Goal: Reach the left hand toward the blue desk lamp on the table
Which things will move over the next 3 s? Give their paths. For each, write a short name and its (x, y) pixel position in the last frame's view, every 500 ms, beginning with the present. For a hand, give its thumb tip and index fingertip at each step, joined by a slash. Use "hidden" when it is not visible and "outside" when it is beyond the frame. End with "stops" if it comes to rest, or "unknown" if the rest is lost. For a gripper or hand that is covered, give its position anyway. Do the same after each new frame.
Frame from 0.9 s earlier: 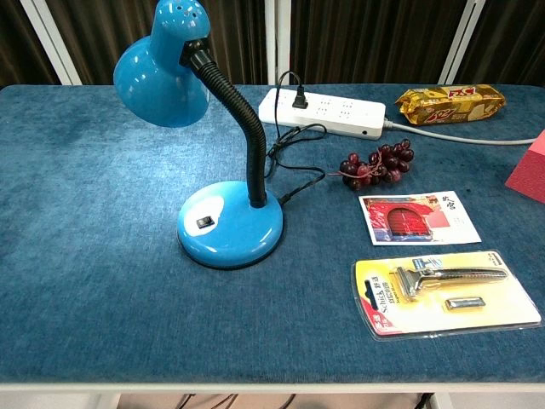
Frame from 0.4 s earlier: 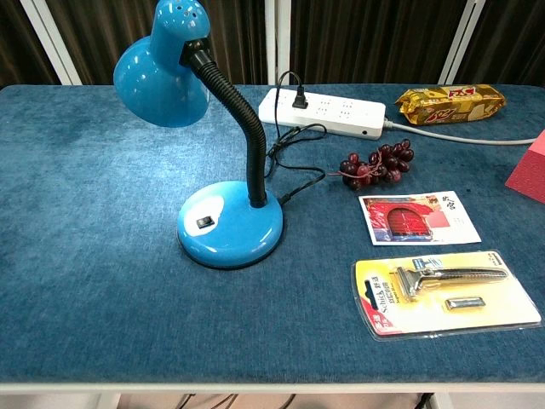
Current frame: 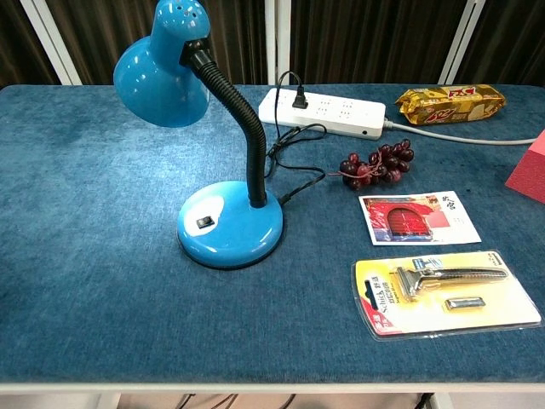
left robot hand: outside (60, 250)/(124, 187) (117, 260)/(179, 202) (143, 265)/(202, 213) (149, 269)/(211, 222) (140, 258)/(200, 206) (100, 214)/(153, 139)

